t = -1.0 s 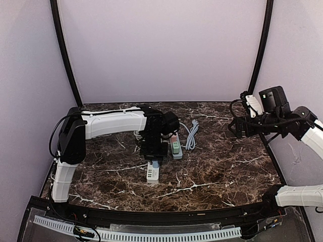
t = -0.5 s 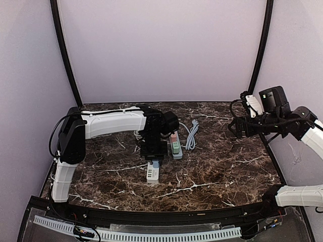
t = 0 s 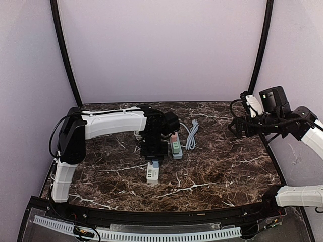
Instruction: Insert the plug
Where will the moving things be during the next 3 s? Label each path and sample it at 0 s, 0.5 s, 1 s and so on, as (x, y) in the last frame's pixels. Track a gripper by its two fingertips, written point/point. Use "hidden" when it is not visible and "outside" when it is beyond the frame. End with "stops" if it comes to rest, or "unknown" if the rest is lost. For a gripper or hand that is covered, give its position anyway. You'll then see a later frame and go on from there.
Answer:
robot's left gripper: (153, 163)/(158, 163) (146, 164)/(158, 165) (143, 161)/(159, 163) (135, 144)/(153, 145) (100, 123)/(118, 123) (72, 112)/(95, 115) (70, 101)/(92, 103)
robot's right gripper: (229, 127)/(247, 123) (229, 127)/(247, 123) (229, 128)/(247, 123) (230, 128)/(248, 124) (227, 116)/(245, 115) (223, 94)/(242, 99) (221, 85)/(239, 93)

